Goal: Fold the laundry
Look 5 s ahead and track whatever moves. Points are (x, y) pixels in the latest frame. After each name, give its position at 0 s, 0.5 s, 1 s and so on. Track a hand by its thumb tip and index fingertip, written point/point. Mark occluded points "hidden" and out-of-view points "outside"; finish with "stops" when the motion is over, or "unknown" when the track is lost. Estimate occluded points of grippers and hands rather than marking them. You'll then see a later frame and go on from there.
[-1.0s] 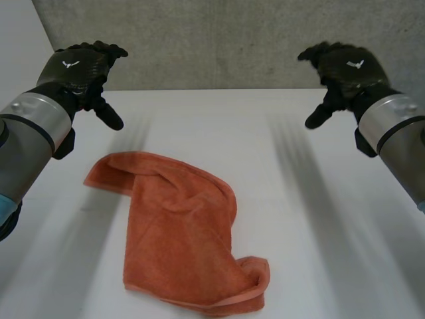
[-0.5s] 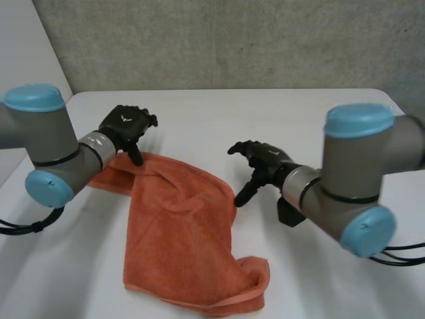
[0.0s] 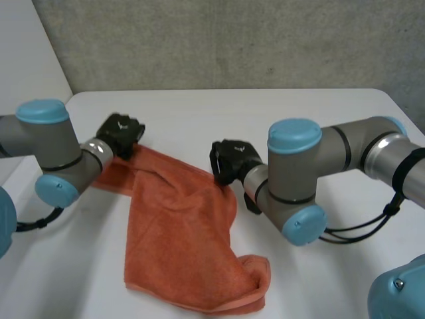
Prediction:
orange towel: (183, 233) (169, 204) (179, 166) (226, 116) (222, 160) (219, 173) (219, 172) (216, 170) (221, 173) (227, 171) (233, 184)
left hand: (129, 156)/(139, 138) (111, 102)/(122, 82) (104, 73)/(114, 53) (110, 84)/(119, 65) (117, 153)/(125, 136) (114, 171)/(121, 154) (112, 172)/(118, 155) (114, 178)/(121, 161) (122, 209)/(131, 178) (107, 219)/(115, 200) (87, 216)/(100, 193)
right hand: (220, 181)/(215, 170) (208, 187)/(199, 158) (222, 182)/(210, 146) (273, 159)/(260, 134) (287, 205)/(272, 163) (316, 226)/(297, 187) (328, 225)/(314, 195) (330, 193)/(323, 180) (355, 189)/(349, 175) (377, 186)/(373, 172) (390, 219)/(376, 200)

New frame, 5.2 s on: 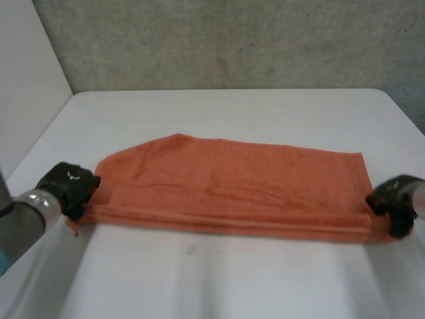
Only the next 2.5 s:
orange towel: (236, 189) (212, 19) (227, 152) (240, 192) (245, 173) (245, 174)
left hand: (78, 215)/(94, 191) outside (108, 175)/(114, 154) (84, 214)/(103, 189) (136, 140)/(146, 120) (129, 149)/(146, 105)
right hand: (396, 232)/(377, 211) outside (347, 179)/(339, 163) (407, 217)/(386, 197) (366, 164)/(359, 150) (359, 162)/(353, 120)

